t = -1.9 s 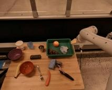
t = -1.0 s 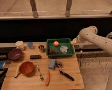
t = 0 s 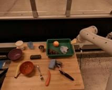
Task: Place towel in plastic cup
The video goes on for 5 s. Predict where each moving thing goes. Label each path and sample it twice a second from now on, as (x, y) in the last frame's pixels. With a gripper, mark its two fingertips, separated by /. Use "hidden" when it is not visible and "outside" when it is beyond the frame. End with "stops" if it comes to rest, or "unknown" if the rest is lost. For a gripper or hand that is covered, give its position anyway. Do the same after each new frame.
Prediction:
small gray towel: (64, 50) (64, 50) (64, 50) (64, 50) (64, 50) (64, 50) (64, 50) (65, 50) (65, 49) (63, 44) (59, 38)
robot's right gripper: (71, 43)/(82, 42) (69, 43)/(79, 41) (60, 46)/(70, 41) (60, 46)/(69, 42) (58, 48)/(66, 44) (59, 49)/(67, 45) (60, 50)/(67, 47) (62, 49)/(64, 48) (63, 48)/(64, 48) (63, 42)/(64, 42) (58, 35)/(59, 35)

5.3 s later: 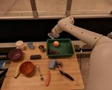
small gray towel: (54, 35) (52, 35) (50, 35) (44, 37) (36, 39) (33, 39) (31, 39) (30, 40) (31, 42) (30, 43) (29, 44)
robot's right gripper: (53, 33)/(54, 32) (51, 32)/(52, 31) (50, 32)/(50, 32) (41, 34)/(41, 34) (34, 38)/(35, 38) (31, 38)/(31, 37) (29, 37)/(29, 37) (28, 39)/(29, 39) (29, 41)/(30, 40) (28, 44)/(30, 38) (26, 46)/(29, 38)

